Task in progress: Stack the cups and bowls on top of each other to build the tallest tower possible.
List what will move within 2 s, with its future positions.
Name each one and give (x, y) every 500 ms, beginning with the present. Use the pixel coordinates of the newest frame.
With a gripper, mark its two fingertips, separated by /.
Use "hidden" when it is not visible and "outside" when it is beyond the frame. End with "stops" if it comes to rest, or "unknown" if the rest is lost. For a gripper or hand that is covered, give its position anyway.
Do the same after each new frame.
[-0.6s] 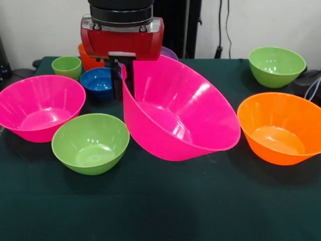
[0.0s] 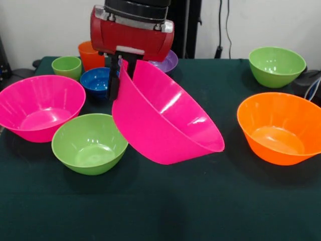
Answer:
large pink bowl: (165, 114) (144, 103) (122, 86) (105, 71) (97, 64)
gripper: (119, 101)/(119, 101) (108, 80)/(108, 80) (83, 56)/(83, 56) (76, 24)/(76, 24) outside

